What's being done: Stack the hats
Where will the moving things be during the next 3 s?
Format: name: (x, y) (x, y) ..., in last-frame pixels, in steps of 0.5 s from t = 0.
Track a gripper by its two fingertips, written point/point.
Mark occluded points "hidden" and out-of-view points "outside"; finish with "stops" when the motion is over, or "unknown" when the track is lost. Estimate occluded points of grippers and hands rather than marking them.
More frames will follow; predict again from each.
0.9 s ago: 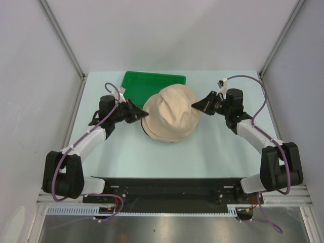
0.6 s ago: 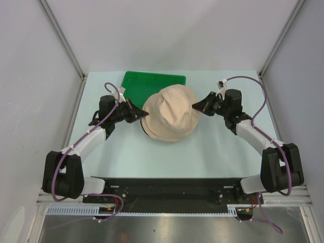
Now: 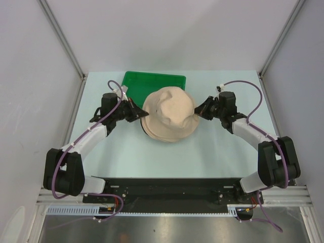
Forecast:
robot's left gripper: (147, 114)/(147, 114) (147, 114)/(147, 114) (146, 113)/(146, 113) (144, 117)/(144, 117) (151, 124)/(151, 124) (146, 133)/(157, 132) (109, 122)/(123, 115)
robot's right gripper: (193, 112)/(193, 112) (190, 113)/(190, 113) (187, 113)/(189, 115) (194, 133)/(204, 138) (204, 123)/(214, 128) (204, 121)/(213, 127) (223, 119)/(233, 125)

